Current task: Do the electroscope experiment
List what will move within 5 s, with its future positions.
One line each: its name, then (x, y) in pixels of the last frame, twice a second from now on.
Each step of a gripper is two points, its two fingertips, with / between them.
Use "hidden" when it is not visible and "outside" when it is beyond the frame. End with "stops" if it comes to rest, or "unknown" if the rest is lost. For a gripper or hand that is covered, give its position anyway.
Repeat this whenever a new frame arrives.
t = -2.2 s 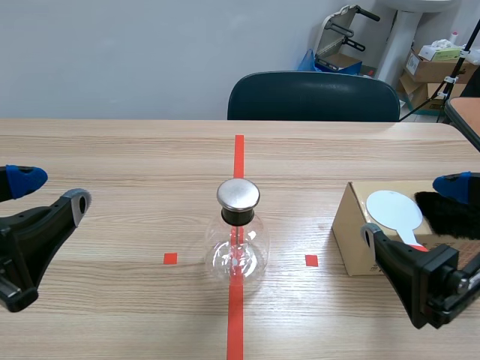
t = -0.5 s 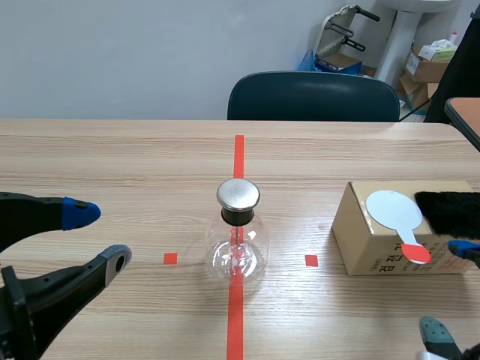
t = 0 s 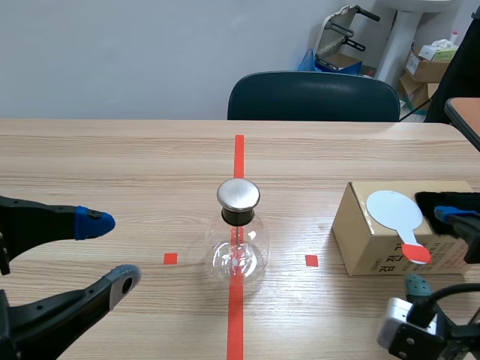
robot's right gripper: (410, 282)/(440, 221) (399, 270)/(427, 212) (395, 271)/(422, 213) (397, 266)/(418, 220) (402, 255)/(412, 233) (408, 245)/(409, 244) stops

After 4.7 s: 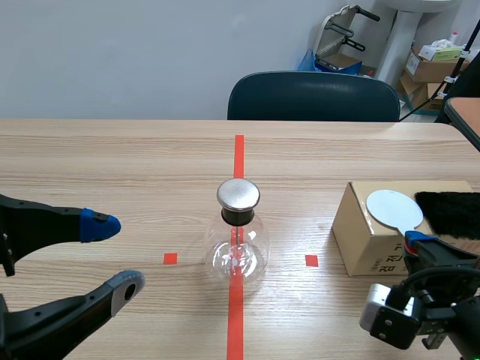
white round paddle with red-taped handle: (398, 218) (398, 218) (398, 218) (398, 218) (393, 199) (384, 167) (369, 139) (345, 147) (347, 152) stops
robot's left gripper: (119, 230)/(138, 271) (119, 230)/(138, 271) (119, 230)/(138, 271) (119, 230)/(138, 271) (126, 251)/(126, 251) (122, 251)/(122, 251) (139, 262)/(139, 262) (151, 265)/(151, 265) (165, 276)/(165, 276) (176, 268)/(176, 268) (181, 266)/(181, 266)
robot's right gripper: (408, 245)/(409, 244) (408, 245)/(409, 244) (408, 245)/(409, 244) (408, 245)/(409, 244) (409, 244)/(409, 243) (407, 196)/(407, 195) (370, 164)/(371, 163) (345, 177)/(346, 176) (348, 178)/(349, 177) stops

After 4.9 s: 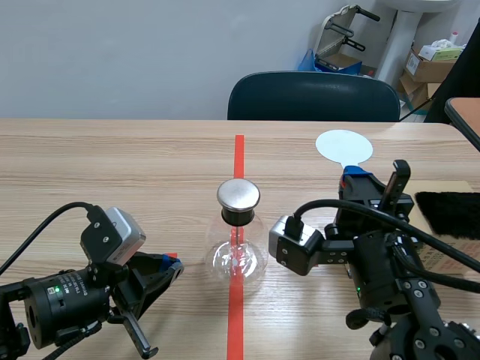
white round paddle with red-taped handle: (347, 154) (347, 155) (347, 155) (347, 155) (347, 155) (347, 155) (347, 155) (341, 157) (309, 167) (267, 183) (250, 190)
robot's right gripper: (348, 179)/(348, 178) (348, 180)/(349, 179) (348, 180)/(348, 179) (348, 180)/(348, 179) (348, 180)/(348, 179) (348, 180)/(348, 179) (348, 180)/(348, 179) (355, 186)/(355, 185) (316, 196)/(316, 195) (278, 212)/(278, 211) (267, 217)/(267, 216)

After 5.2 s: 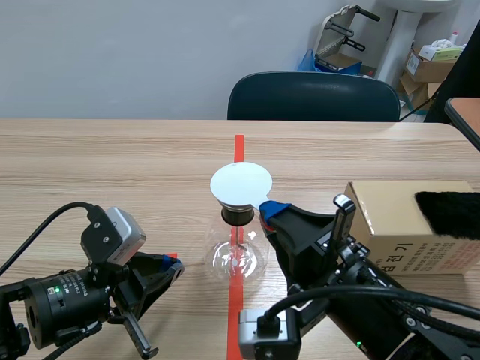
white round paddle with red-taped handle: (247, 191) (247, 191) (311, 166) (372, 161) (336, 163) (272, 181) (247, 192) (244, 193) (282, 178) (340, 162) (362, 160)
robot's right gripper: (267, 217)/(267, 216) (267, 217)/(267, 216) (319, 194)/(319, 193) (383, 185)/(383, 184) (347, 188)/(347, 187) (285, 207)/(285, 206) (264, 219)/(264, 218) (264, 220)/(264, 219) (295, 202)/(295, 201) (353, 187)/(354, 186) (365, 185)/(366, 184)

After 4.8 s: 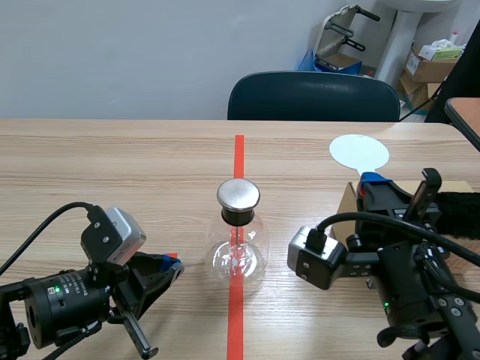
white round paddle with red-taped handle: (362, 160) (361, 160) (360, 160) (358, 158) (357, 156) (355, 153) (401, 172) (458, 196) (465, 216) (473, 225) (478, 225)
robot's left gripper: (181, 266)/(181, 266) (181, 266)/(181, 266) (181, 266)/(181, 266) (181, 266)/(181, 266) (182, 267)/(182, 267) (171, 254)/(193, 279) (144, 241)/(184, 284) (121, 253)/(160, 307) (105, 249)/(143, 318) (89, 252)/(126, 330) (75, 257)/(112, 343)
robot's right gripper: (365, 185)/(366, 184) (365, 185)/(366, 184) (365, 185)/(366, 184) (362, 186)/(362, 185) (364, 186)/(364, 185) (362, 186)/(363, 185) (404, 199)/(405, 198) outside outside outside (475, 262)/(476, 261)

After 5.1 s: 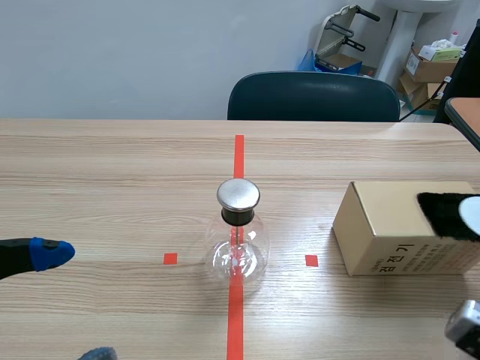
white round paddle with red-taped handle: (478, 225) (478, 223) (441, 228) (460, 226) (477, 227) (478, 230) (478, 232) hidden (478, 234) (456, 236) (439, 237)
robot's right gripper: outside outside (478, 260)/(478, 259) (455, 263)/(456, 262) outside outside outside (463, 272)/(463, 271) (456, 276)/(457, 275) outside outside

